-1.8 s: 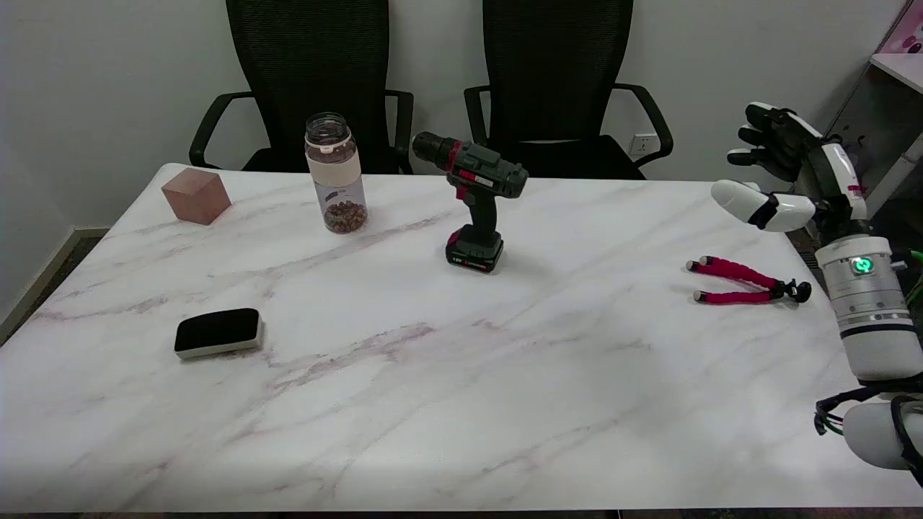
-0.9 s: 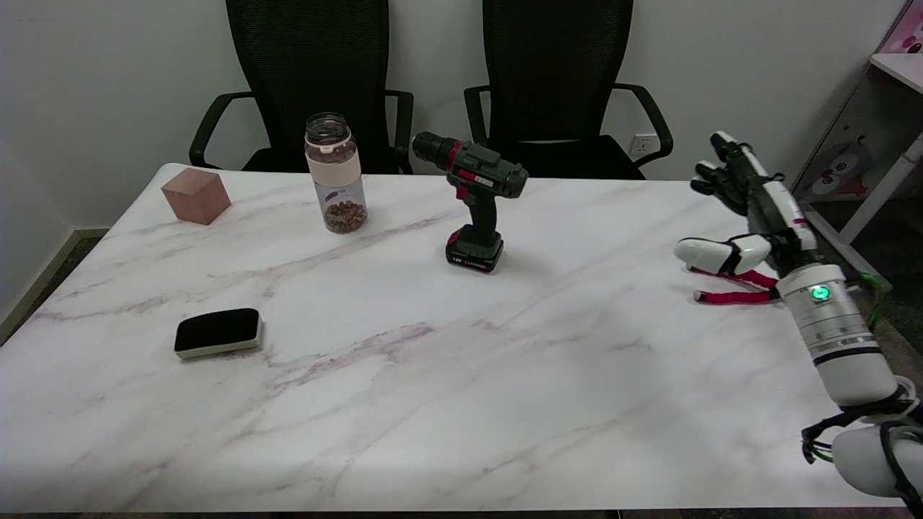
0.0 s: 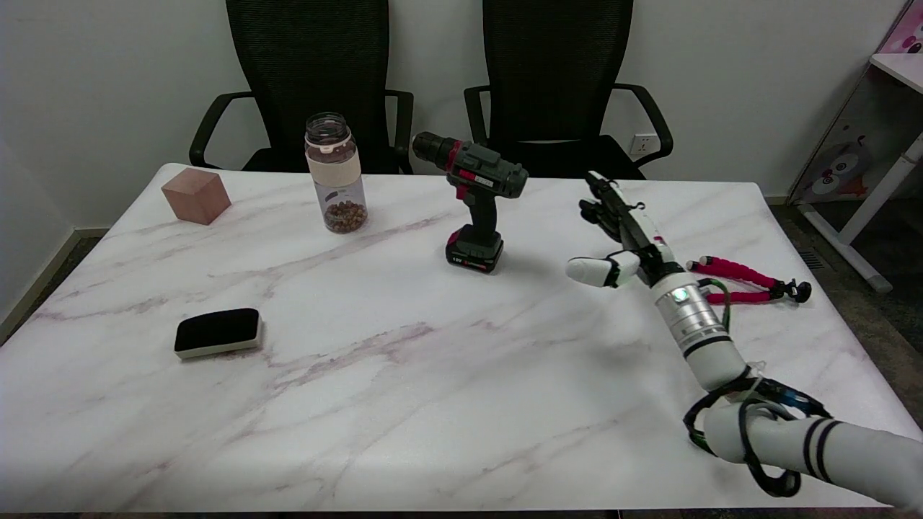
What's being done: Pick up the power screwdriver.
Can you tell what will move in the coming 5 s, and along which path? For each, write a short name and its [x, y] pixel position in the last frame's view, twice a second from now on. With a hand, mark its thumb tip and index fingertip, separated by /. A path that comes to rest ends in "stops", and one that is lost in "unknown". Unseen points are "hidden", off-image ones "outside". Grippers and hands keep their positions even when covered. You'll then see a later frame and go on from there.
white five-fingered robot hand: [568, 267]/[588, 174] [519, 259]/[529, 170] [489, 249]/[498, 173] [477, 241]/[486, 174] [469, 234]/[478, 176] [464, 226]/[473, 177] [462, 218]/[473, 175] [461, 210]/[473, 173] stops

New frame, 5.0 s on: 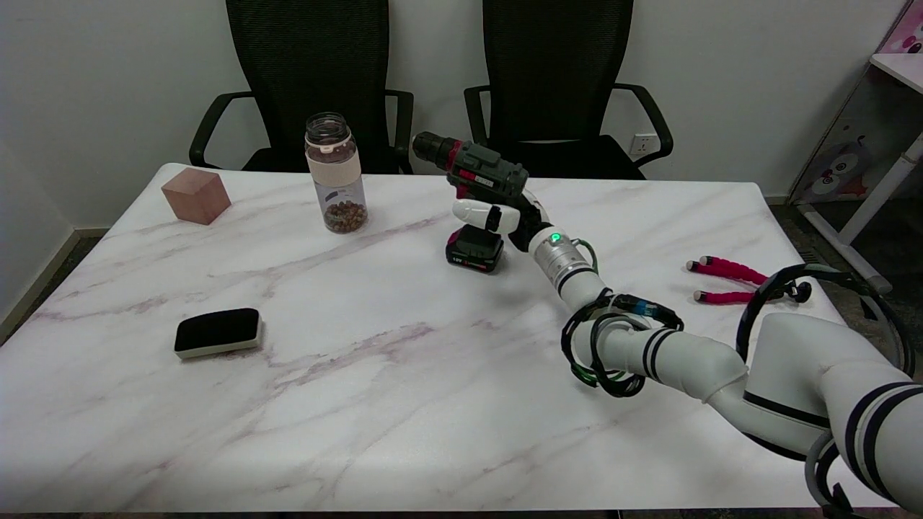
black and red power screwdriver: [473, 199] [473, 199] [467, 202] [461, 206] [464, 206] [474, 205] [485, 205] [485, 205] [479, 202] [475, 187] [481, 159]
white five-fingered robot hand: [456, 208]/[473, 174] [448, 212]/[464, 182] [443, 211]/[454, 189] [443, 212]/[448, 196] [444, 209]/[450, 195] [446, 202]/[458, 192] [448, 195]/[466, 189] [445, 193]/[466, 189] [438, 189]/[458, 184] [434, 174]/[453, 167] [437, 148]/[455, 138]

